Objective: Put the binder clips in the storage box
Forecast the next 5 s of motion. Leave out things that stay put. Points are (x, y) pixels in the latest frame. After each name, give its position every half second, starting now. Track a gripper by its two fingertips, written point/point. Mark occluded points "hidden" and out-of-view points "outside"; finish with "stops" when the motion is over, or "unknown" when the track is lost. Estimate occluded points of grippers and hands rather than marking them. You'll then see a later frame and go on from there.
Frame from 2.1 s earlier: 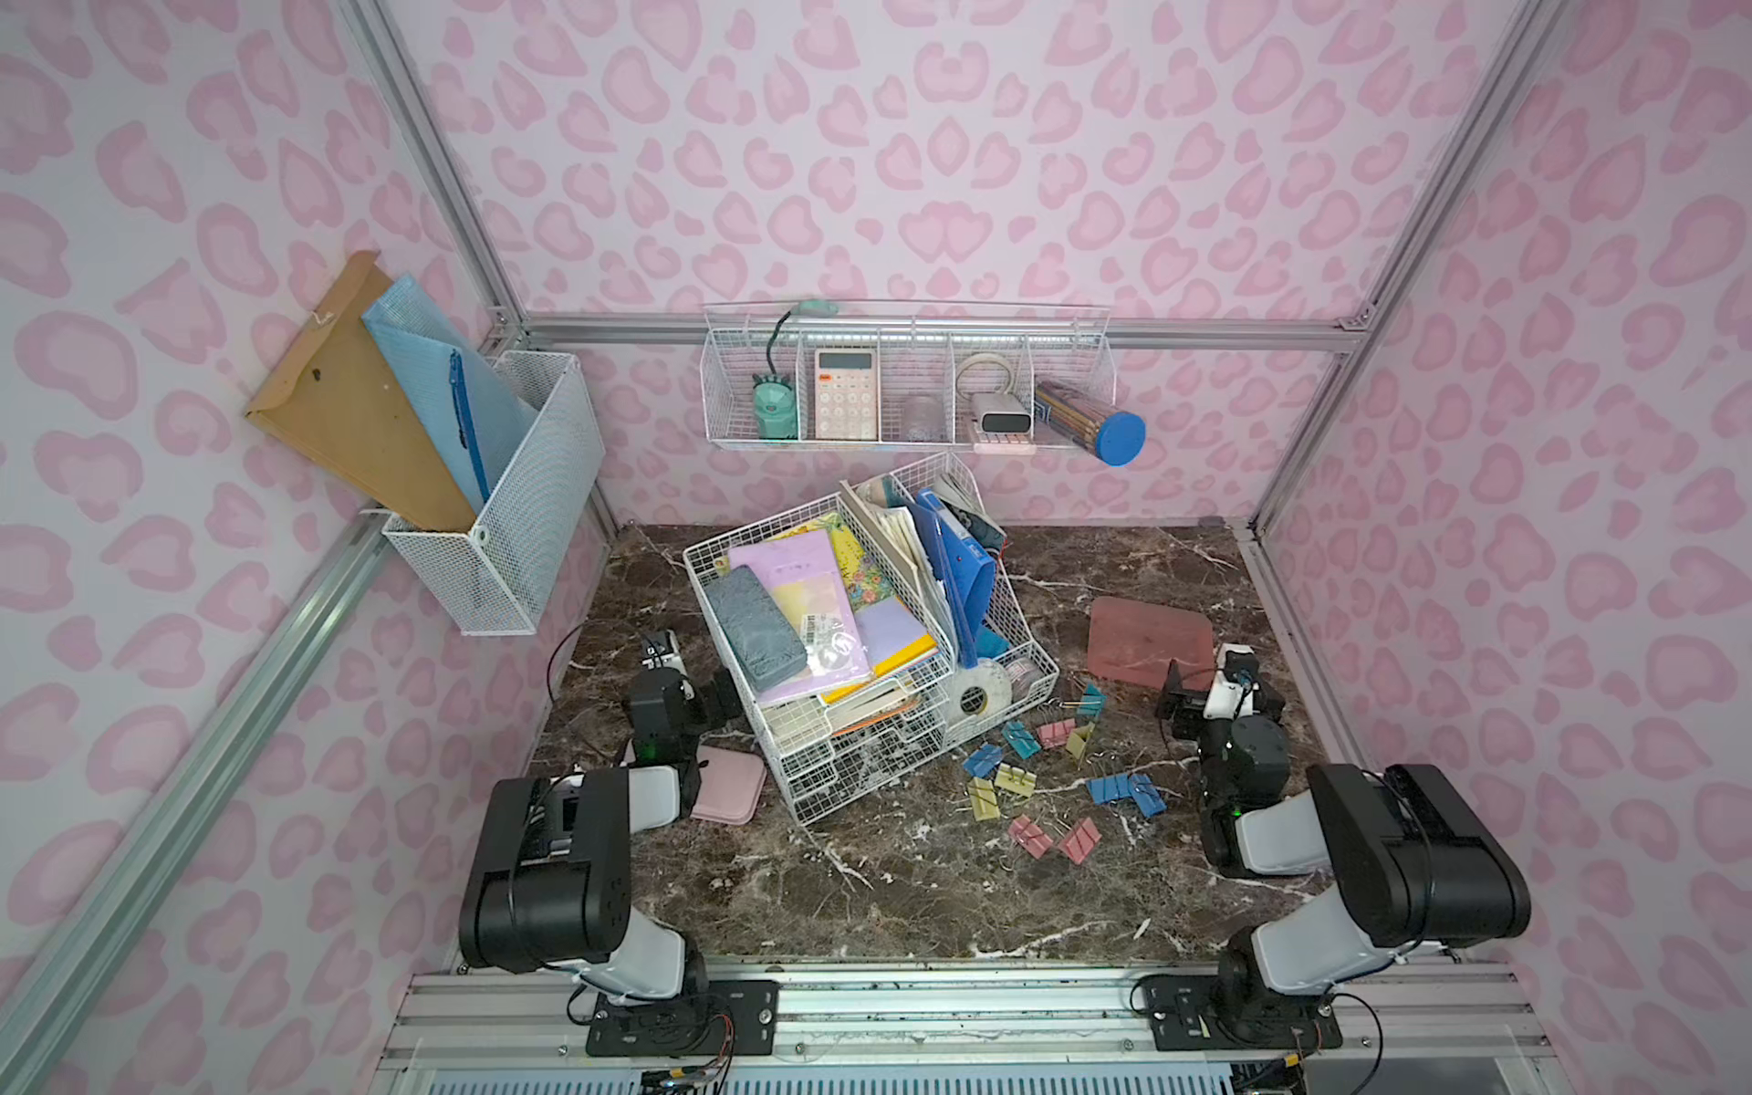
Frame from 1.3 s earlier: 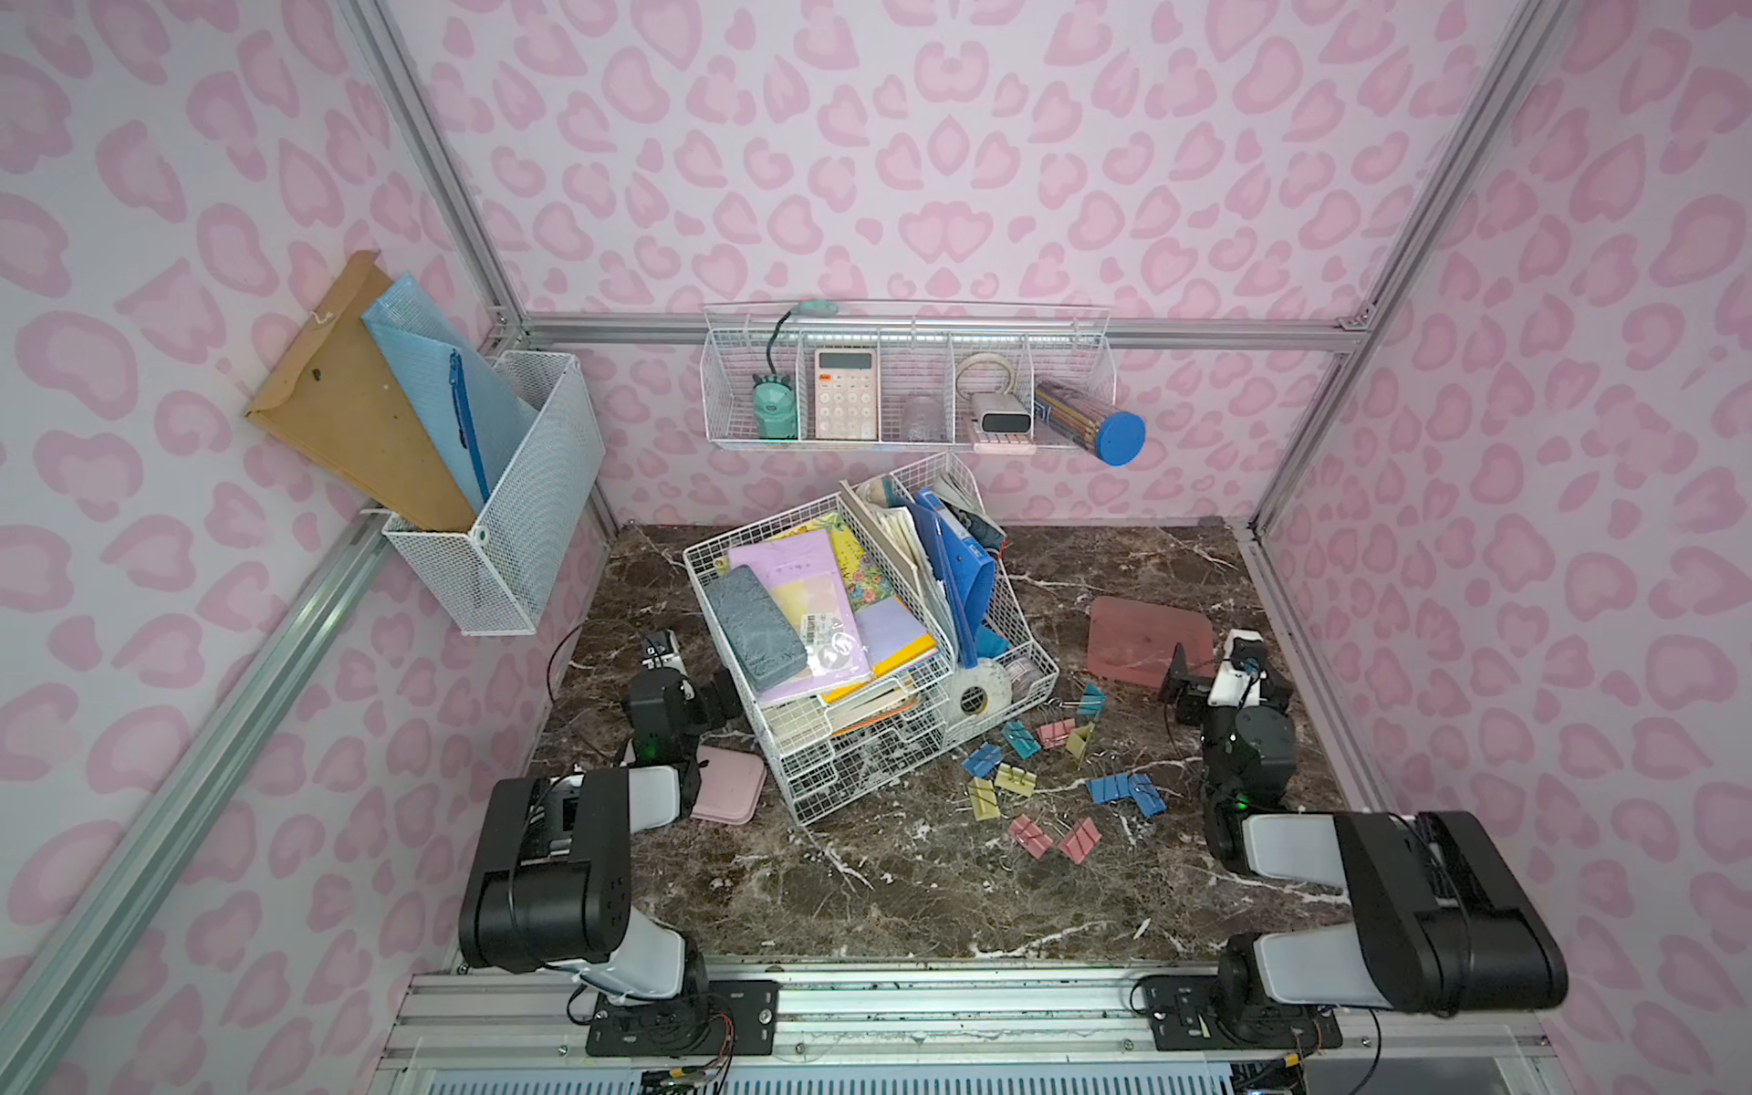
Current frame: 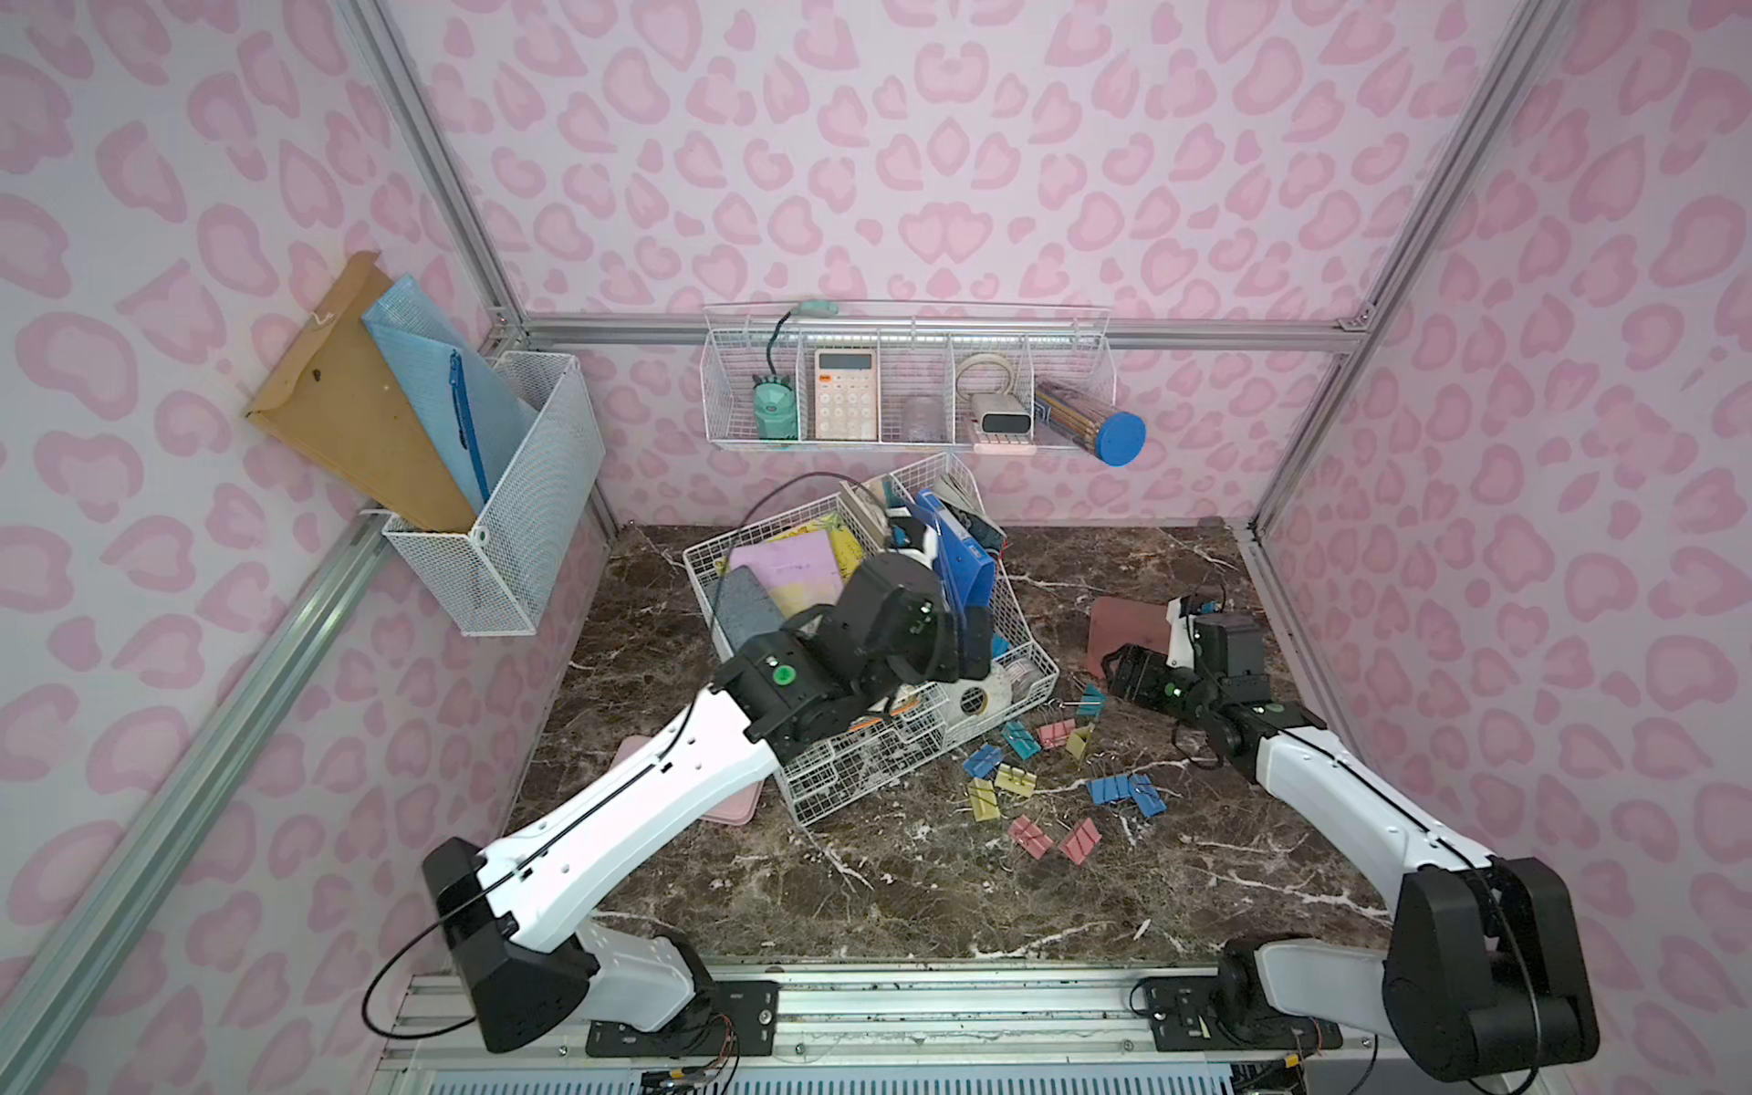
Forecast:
teal binder clip: (1090, 701) (1090, 701) hidden hidden hidden hidden hidden hidden (1064, 601) (1141, 620) (1120, 628)
robot's left gripper: (906, 616)/(986, 620) (970, 685)/(1045, 693) (963, 678)/(1039, 685) (962, 678)/(1038, 687) (968, 677)/(1044, 686) (968, 679)/(1043, 690) stops
robot's right gripper: (1105, 660)/(1155, 676) (1069, 680)/(1106, 687) (1076, 700)/(1112, 707) (1096, 688)/(1105, 689) (1085, 642)/(1101, 646) (1046, 605)/(1060, 600) (1037, 641)/(1053, 631) (1046, 643)/(1048, 642) (1079, 615)/(1081, 614) (1144, 650)/(1146, 650) (1123, 652)/(1127, 653)

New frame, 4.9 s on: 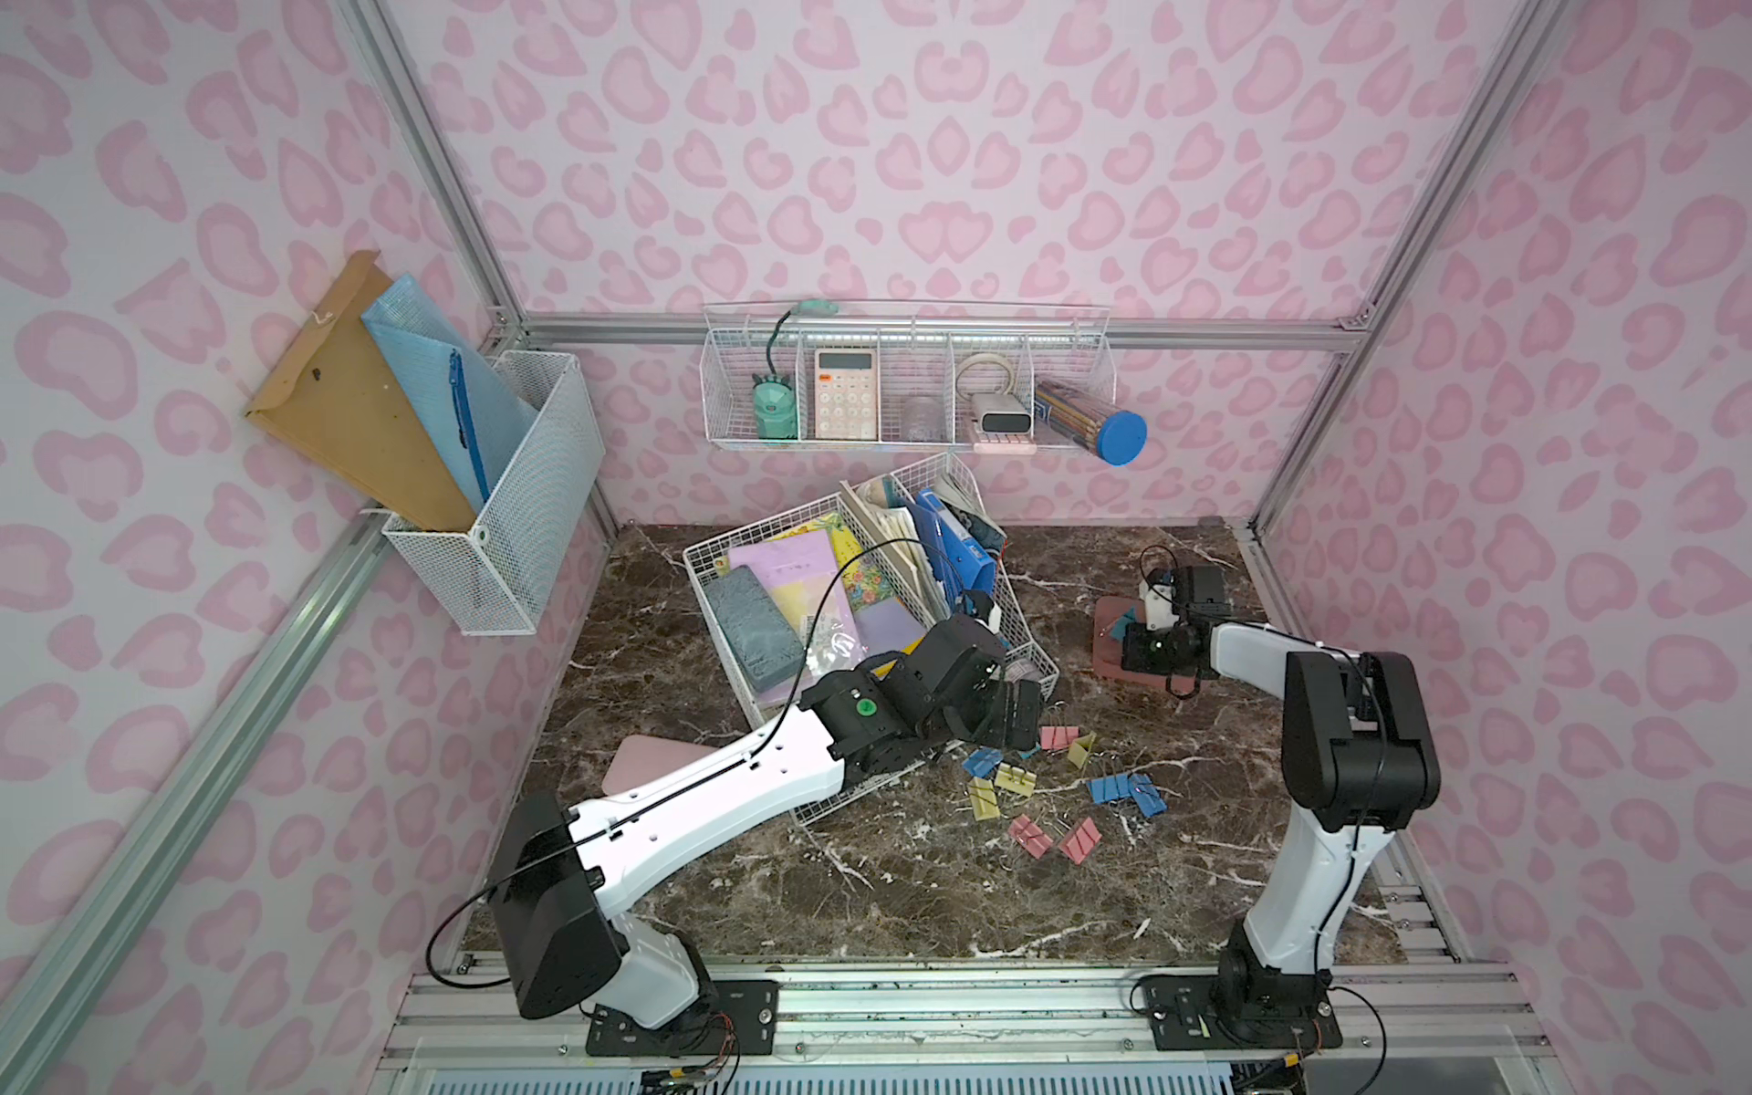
blue binder clip: (1144, 797) (1144, 797) (1144, 797) hidden hidden hidden hidden (1132, 630) (1119, 641) (1109, 649) hidden
robot's right gripper: (1126, 652)/(1128, 652) (1117, 633)/(1142, 636) (1128, 672)/(1157, 678) (1115, 781)/(1144, 784) (1136, 784)/(1154, 785) (1154, 778)/(1157, 778) (1218, 657)/(1220, 659) (1152, 627)/(1154, 628) (1125, 648)/(1130, 651) (1160, 618)/(1187, 634) (1105, 725)/(1132, 744)

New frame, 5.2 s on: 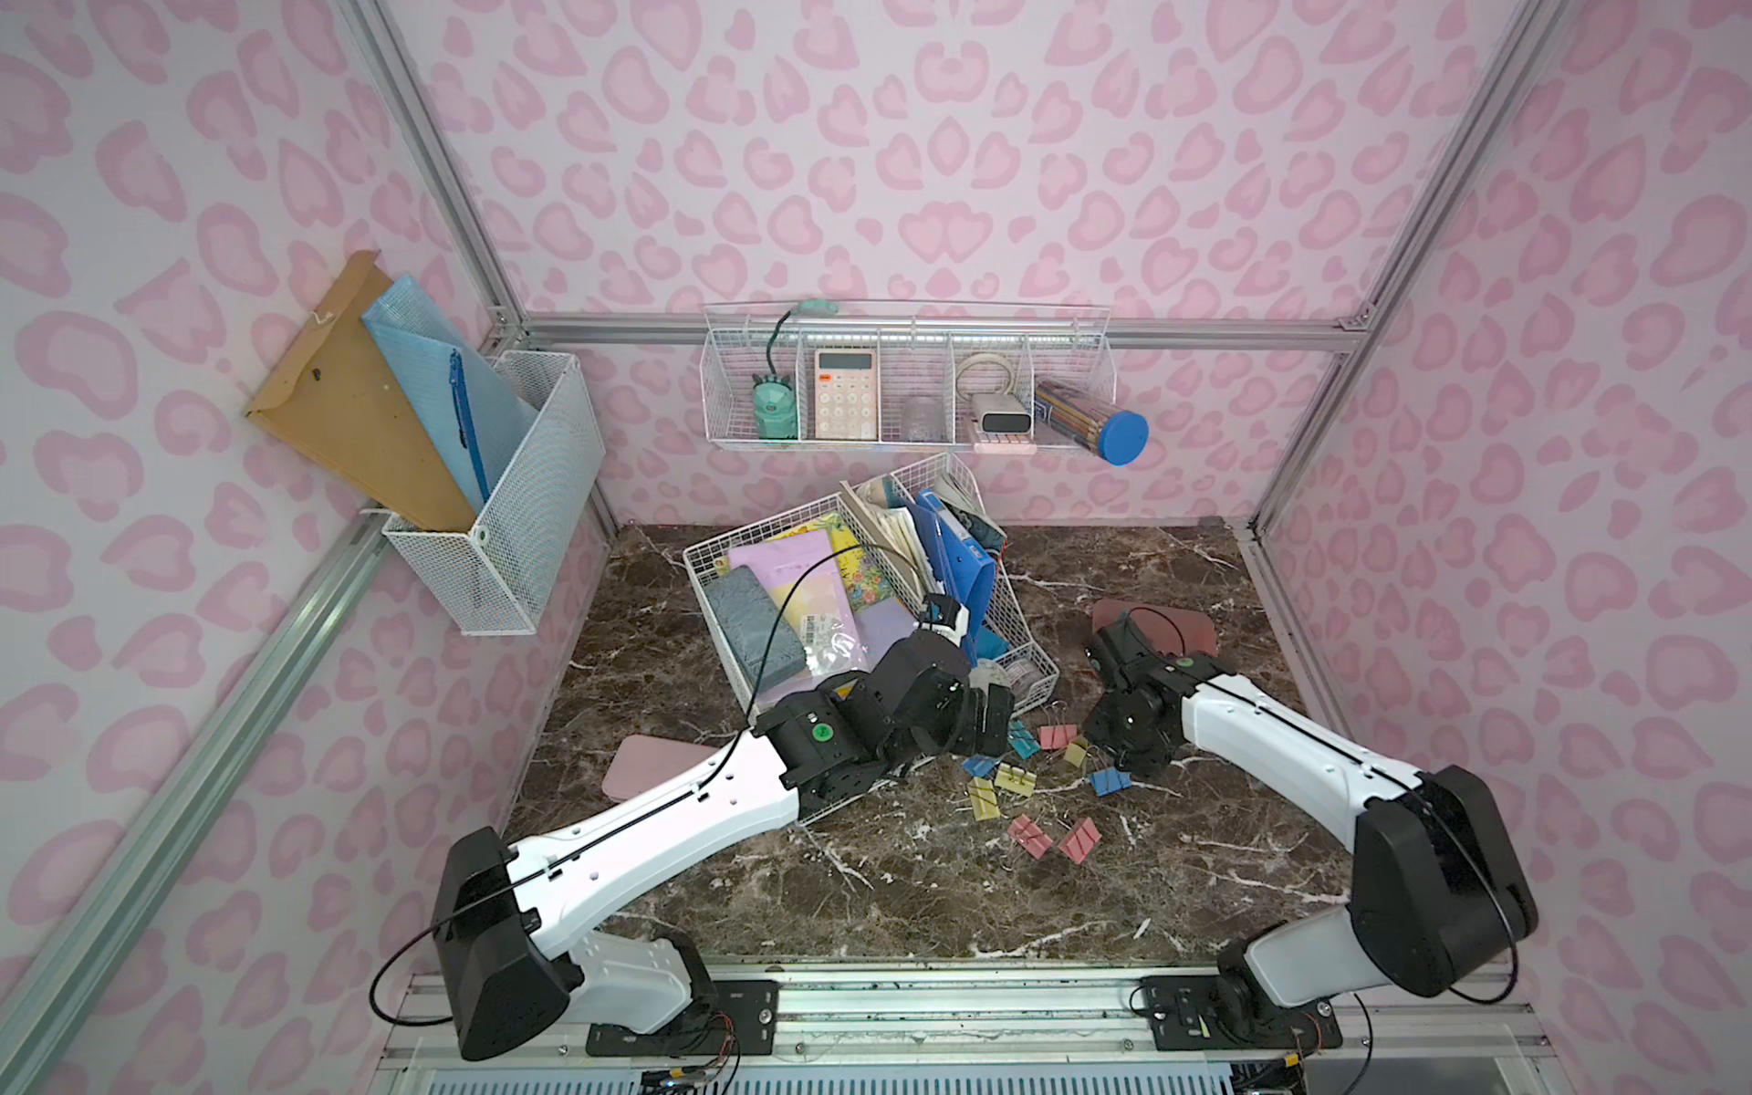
blue binder clip: (1109, 780) (1116, 787) (1116, 780) (1111, 773) (1107, 770) (1106, 769) (1115, 764) (1122, 699) (1124, 629) (1118, 647) (1112, 652)
robot's right gripper: (1101, 738)/(1129, 757) (1104, 764)/(1118, 774) (1117, 764)/(1119, 765) (1128, 731)/(1138, 738) (1117, 721)/(1159, 736) (1107, 739)/(1134, 744) (1111, 746)/(1115, 746) (1157, 652)/(1159, 652) (1135, 613)/(1137, 613) (1120, 637)/(1122, 638) (1122, 612)/(1151, 623)

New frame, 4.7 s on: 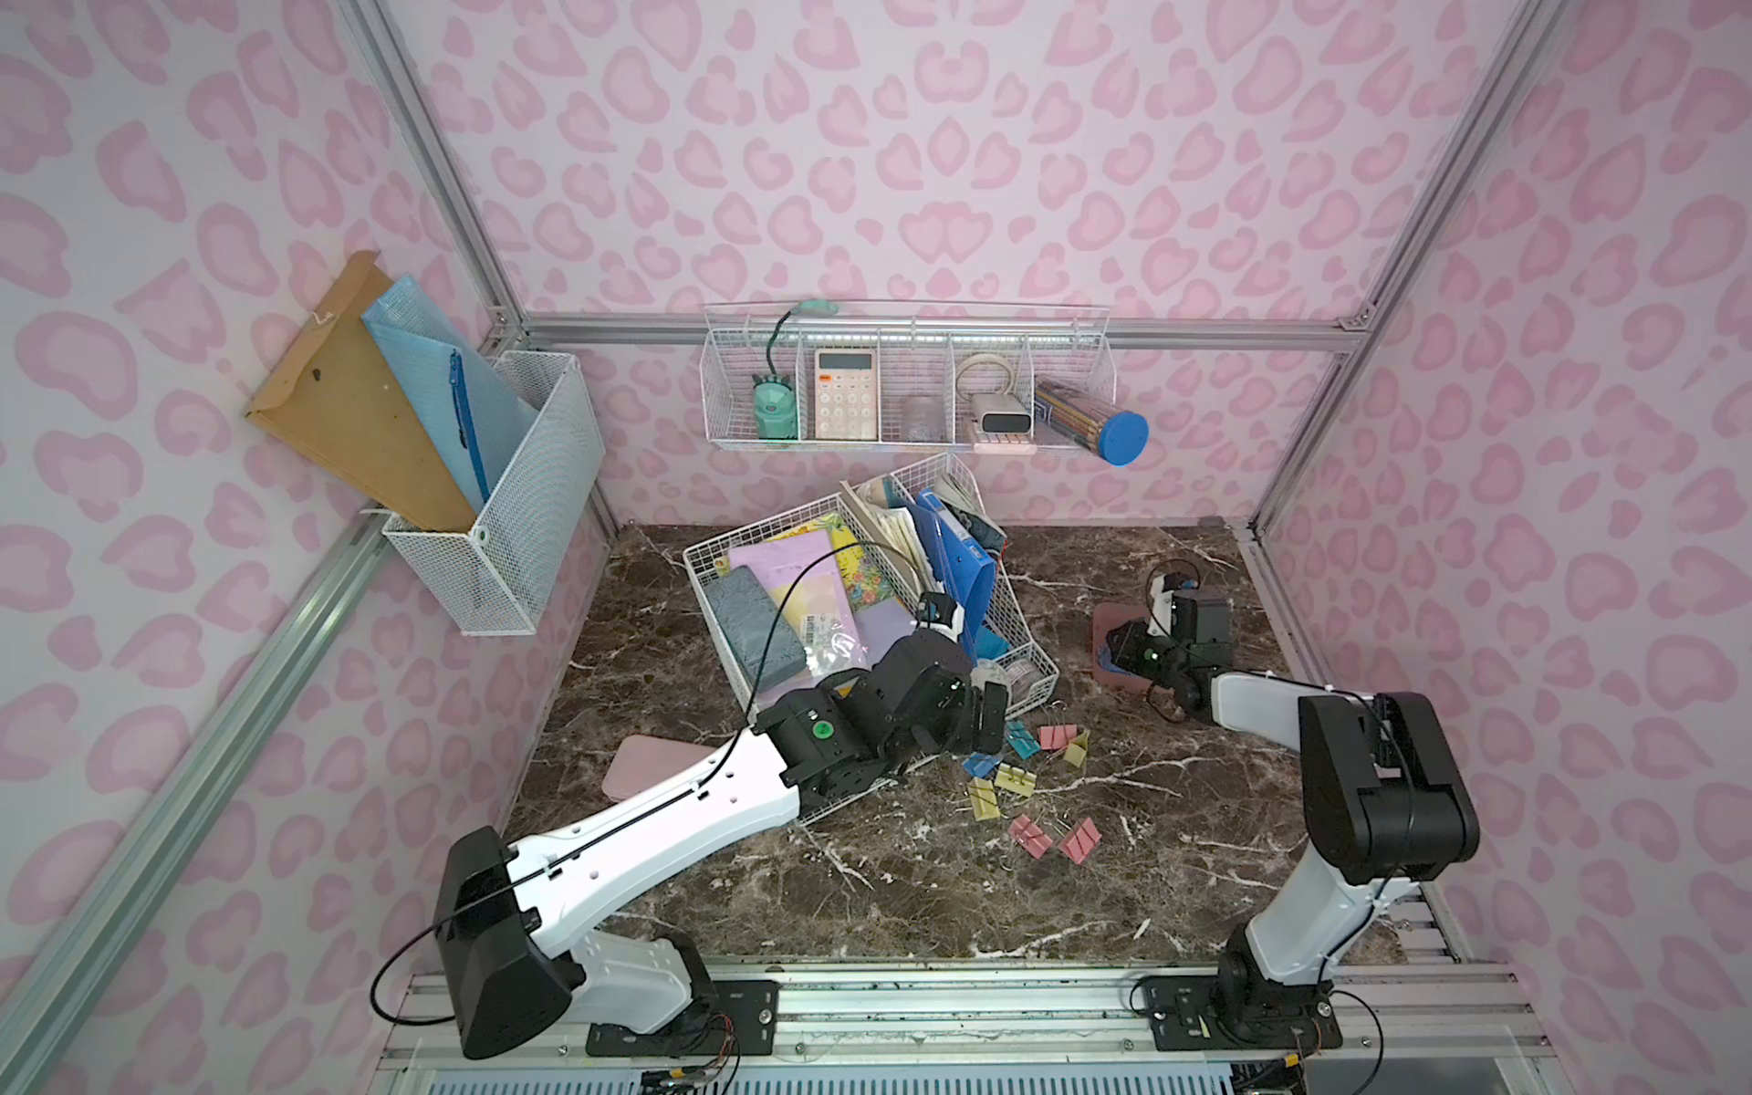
yellow binder clip: (1076, 750) (1076, 750) (1076, 750) hidden hidden hidden hidden hidden (1122, 638) hidden (1125, 632)
robot's right gripper: (1107, 634)/(1121, 640) (1127, 625)/(1154, 636) (1075, 740)/(1098, 747) (1068, 768)/(1085, 773) (1082, 768)/(1084, 769) (1146, 683)/(1149, 684) (1149, 634)/(1151, 634) (1130, 623)/(1132, 624) (1121, 623)/(1138, 627) (1091, 672)/(1111, 676) (1035, 700)/(1072, 706)

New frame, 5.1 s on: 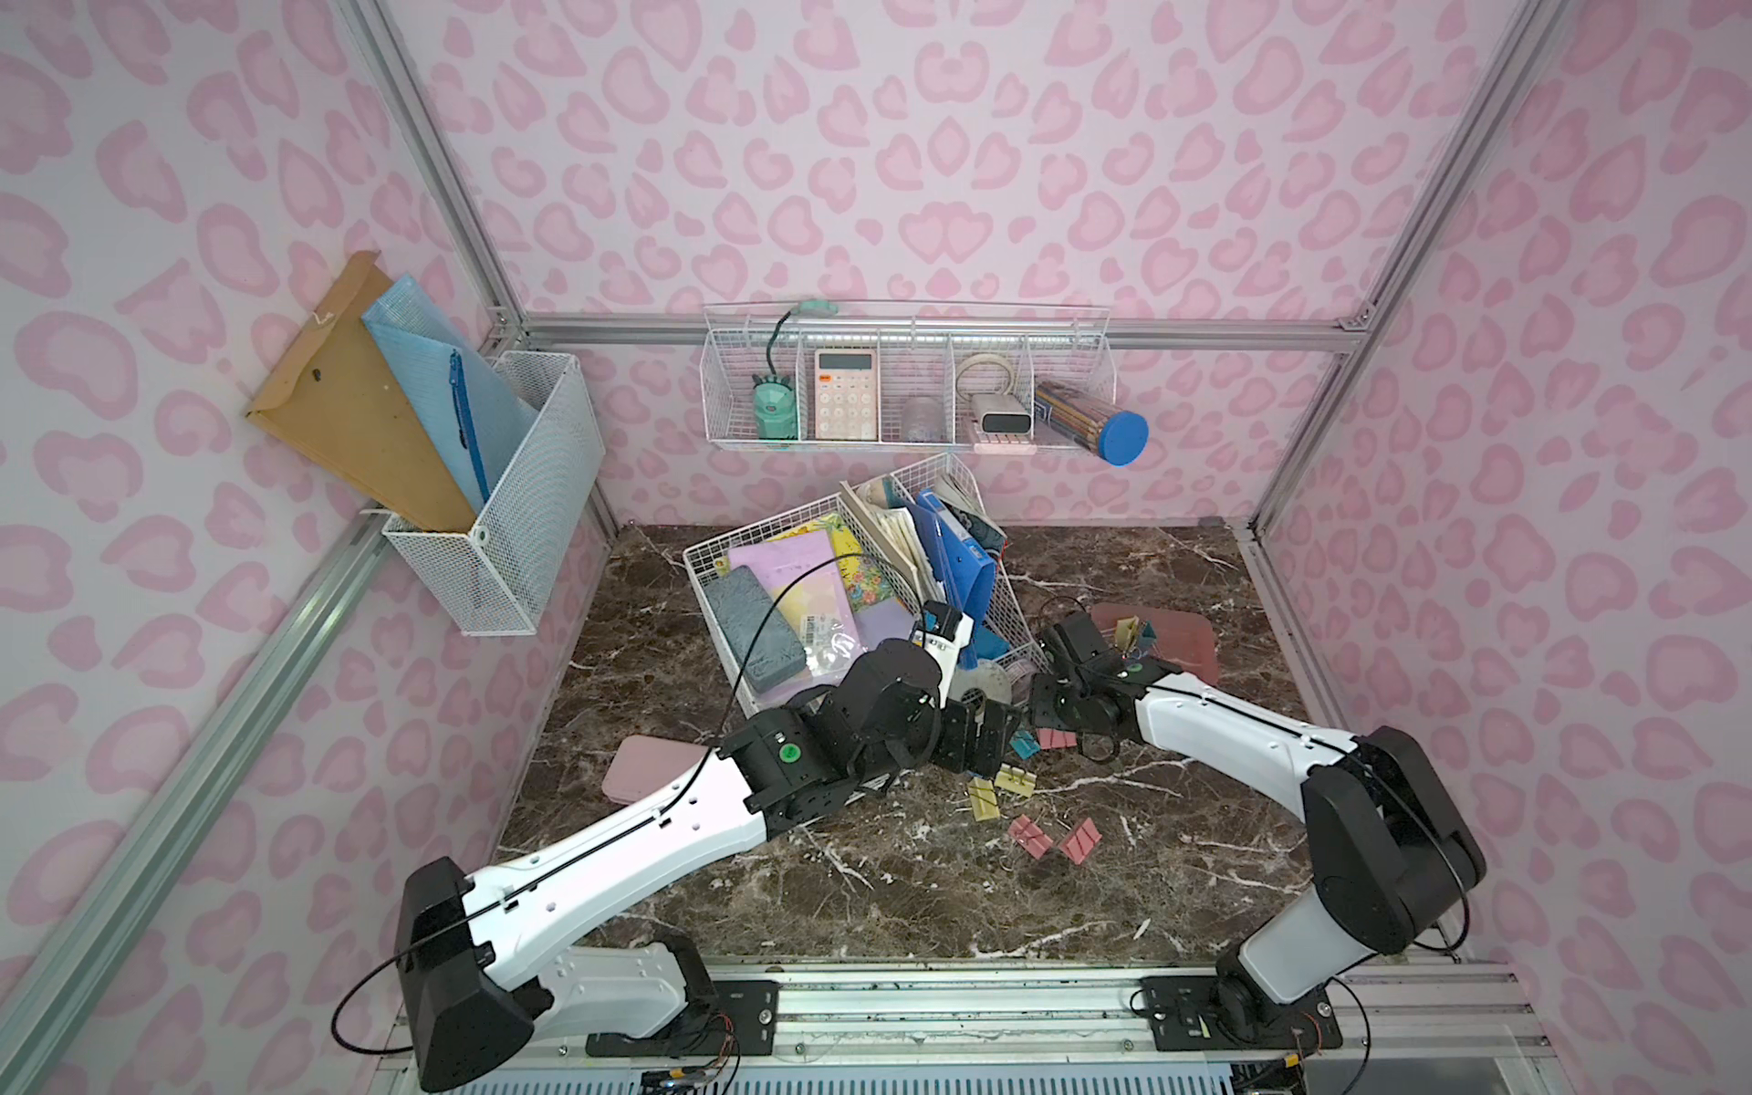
pink binder clip: (1057, 736) (1057, 736) (1076, 717) (1171, 653) (1190, 639) (1174, 642) stops
robot's left gripper: (944, 689)/(1017, 712) (939, 691)/(1012, 714) (937, 690)/(1011, 713) (937, 691)/(1011, 713) (929, 691)/(1004, 713) (929, 689)/(1004, 712) (926, 691)/(1001, 713) (918, 693)/(993, 709) (842, 708)/(916, 701) stops
robot's right gripper: (1034, 702)/(1075, 707) (1047, 708)/(1066, 708) (1069, 690)/(1078, 691) (1204, 620)/(1211, 625) (1206, 616)/(1211, 621) (1183, 616)/(1198, 635) (1204, 580)/(1227, 601) (1077, 776)/(1107, 791) (1048, 818)/(1078, 827) (1071, 823)/(1082, 826) (1082, 798)/(1085, 799)

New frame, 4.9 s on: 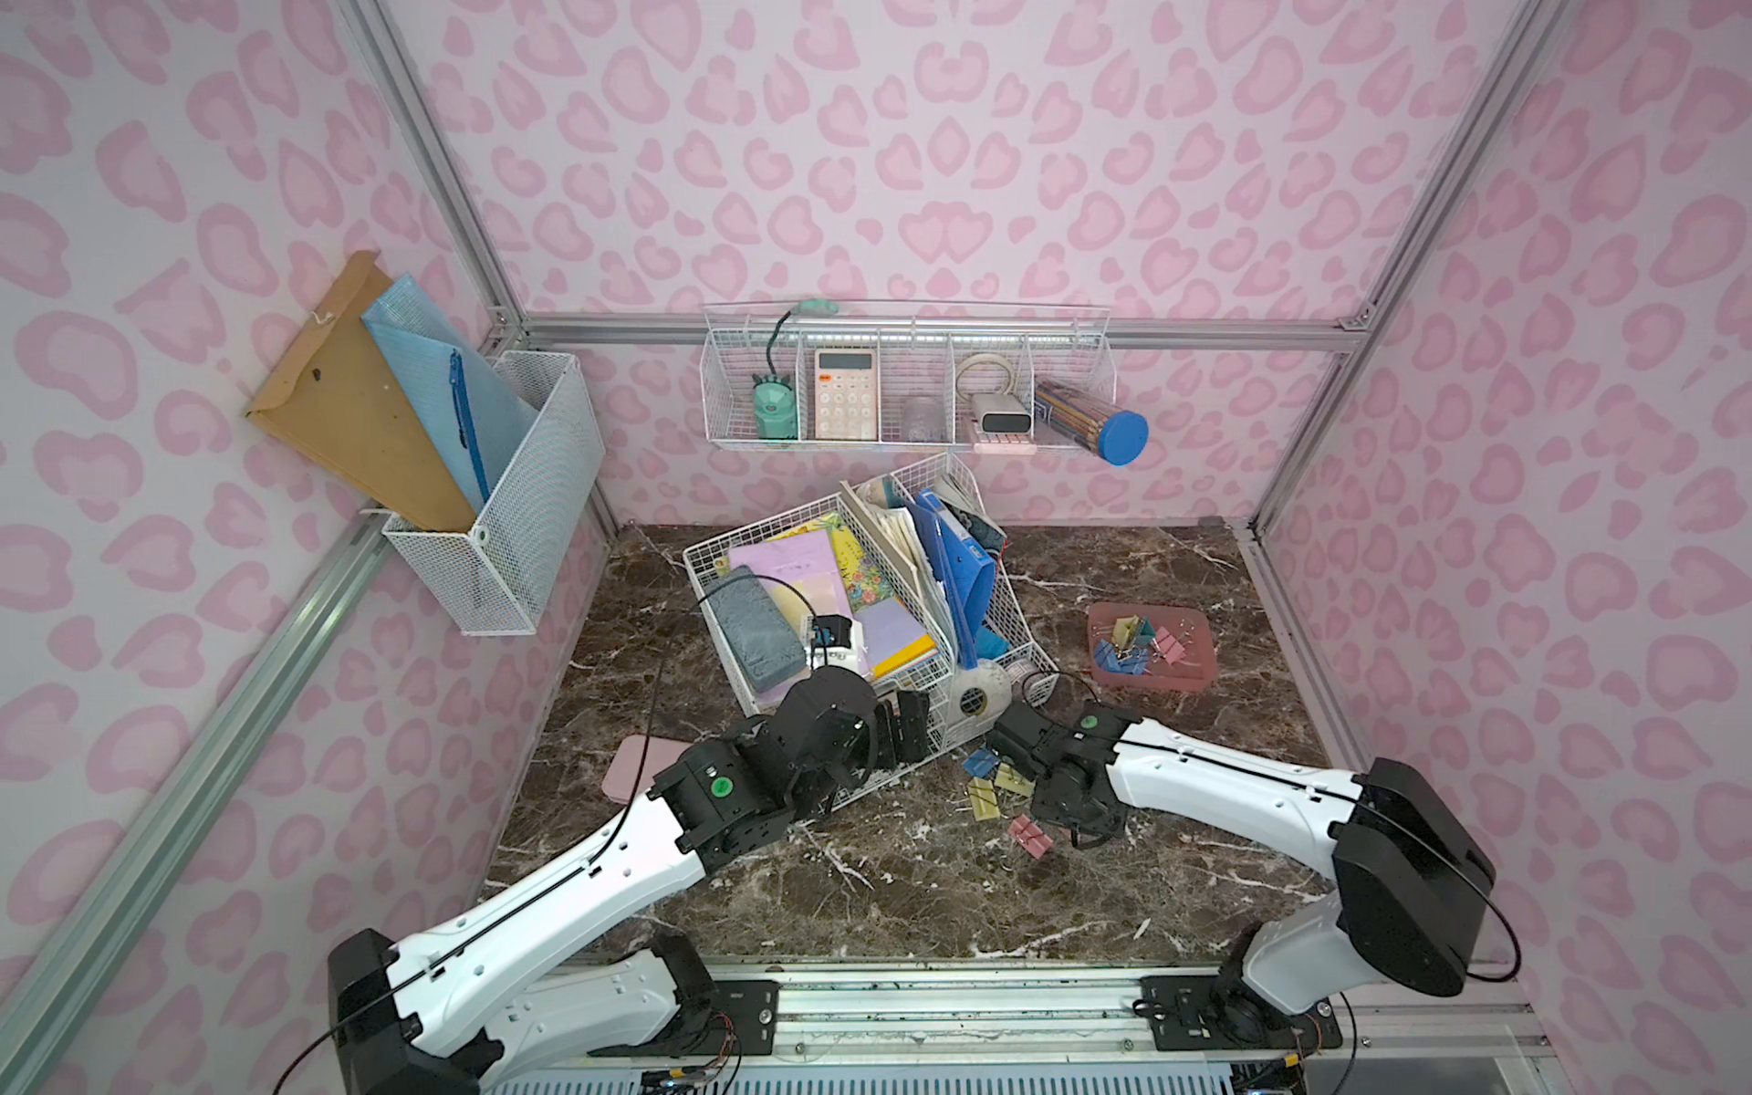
pink binder clip: hidden (1147, 693) (1194, 630) (1172, 652) stops
robot's right gripper: (1080, 810)/(1082, 810) (1160, 700)/(1163, 702) (1209, 631)/(1211, 632) (1177, 650)/(1179, 651) (1170, 661)/(1174, 664) (1206, 628)/(1222, 639) (1056, 701)/(1070, 707) (1005, 781)/(1018, 793) (971, 836)/(995, 832) (1004, 838)/(1031, 824) (1020, 830)/(1025, 827)

